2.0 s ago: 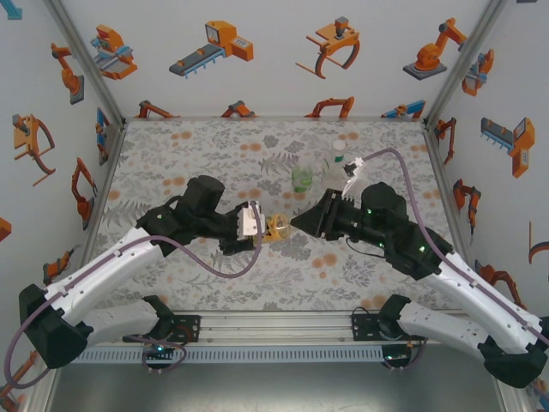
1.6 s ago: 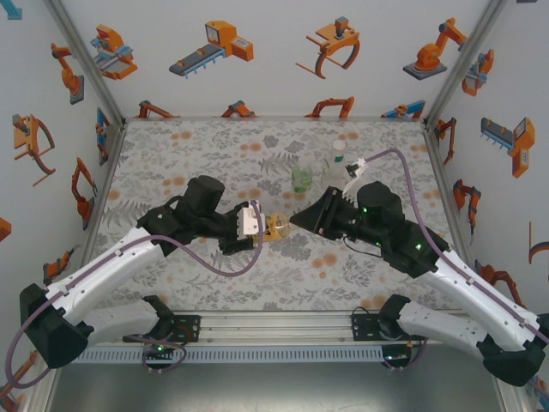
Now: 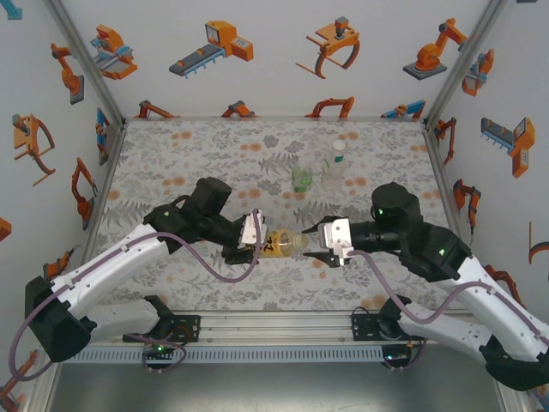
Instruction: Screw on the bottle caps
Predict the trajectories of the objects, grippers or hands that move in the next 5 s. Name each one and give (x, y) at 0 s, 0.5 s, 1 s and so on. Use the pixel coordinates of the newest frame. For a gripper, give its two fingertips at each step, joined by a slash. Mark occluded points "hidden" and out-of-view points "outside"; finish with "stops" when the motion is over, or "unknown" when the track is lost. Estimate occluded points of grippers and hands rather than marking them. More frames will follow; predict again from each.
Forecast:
yellow-labelled bottle: (274, 244) (274, 244) (274, 244) (271, 237) (268, 230) (267, 227) (270, 231) (271, 241) stops
pale yellow bottle cap: (301, 241) (301, 241) (300, 240) (297, 233) (292, 224) (292, 222) (296, 227) (298, 238) stops
robot's left gripper: (268, 241)/(265, 261) (269, 242)/(265, 261) (268, 241)/(264, 260) (263, 227)/(262, 247) (259, 224)/(259, 243) (262, 221)/(262, 241) (265, 226)/(264, 246) (268, 237)/(264, 257) stops
robot's right gripper: (301, 255)/(299, 235) (297, 251)/(295, 235) (295, 246)/(295, 232) (296, 216)/(302, 208) (299, 202)/(305, 205) (303, 200)/(309, 203) (303, 200)/(315, 190) (296, 235)/(298, 213) (295, 247)/(294, 225) (296, 247)/(295, 232) (294, 237)/(296, 224)

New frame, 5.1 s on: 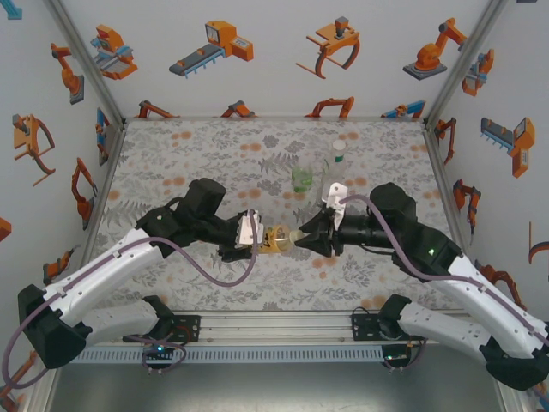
yellow-labelled bottle: (270, 239) (269, 236) (269, 232) (270, 236) (271, 241) (271, 242) (271, 239) (269, 231) stops
pale yellow bottle cap: (297, 237) (296, 232) (294, 227) (297, 233) (298, 238) (298, 239) (298, 236) (295, 226) (293, 223) stops
robot's left gripper: (264, 237)/(262, 256) (261, 231)/(260, 250) (261, 228)/(261, 248) (265, 232)/(263, 252) (267, 237)/(264, 257) (267, 238)/(264, 258) (266, 236)/(263, 256) (264, 230)/(263, 249) (262, 227)/(262, 247) stops
robot's right gripper: (293, 232)/(297, 220) (297, 209)/(304, 208) (303, 204)/(309, 208) (310, 200)/(322, 195) (297, 239)/(300, 217) (294, 244)/(294, 230) (294, 235)/(297, 222) (296, 218)/(302, 211) (291, 210)/(301, 205) (275, 212)/(289, 208) (267, 209)/(281, 207)

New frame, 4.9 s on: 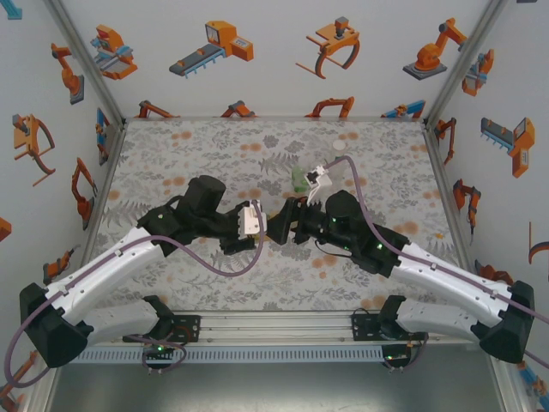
yellow-labelled bottle: (268, 228) (268, 227) (269, 222) (271, 208) (273, 194) (274, 179) stops
pale yellow bottle cap: (293, 221) (292, 219) (287, 209) (283, 191) (279, 174) (275, 157) stops
robot's left gripper: (262, 225)/(262, 244) (262, 222)/(263, 243) (261, 215)/(263, 243) (262, 215)/(263, 243) (261, 211)/(263, 238) (257, 202)/(262, 238) (256, 200)/(261, 236) (252, 196)/(260, 231) (248, 188)/(261, 220) (227, 179)/(251, 199) (183, 194)/(212, 203)
robot's right gripper: (267, 210)/(281, 207) (269, 208)/(282, 205) (275, 201)/(292, 195) (273, 168)/(290, 162) (267, 160)/(283, 154) (264, 157)/(279, 151) (262, 155)/(281, 148) (265, 145)/(286, 137) (294, 144)/(326, 131) (343, 175)/(375, 169) (368, 196)/(399, 196)

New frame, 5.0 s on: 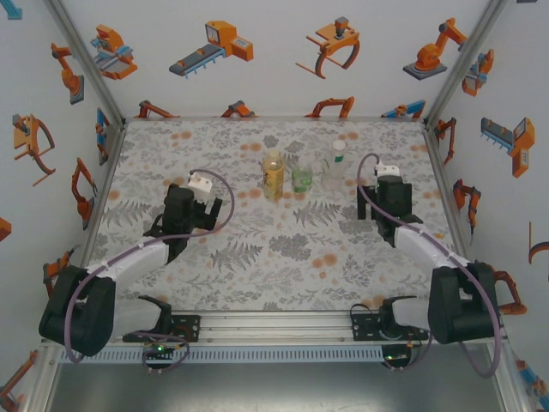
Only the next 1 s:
robot's left gripper: (185, 193)/(214, 203) (164, 193)/(193, 197) (163, 196)/(190, 197)

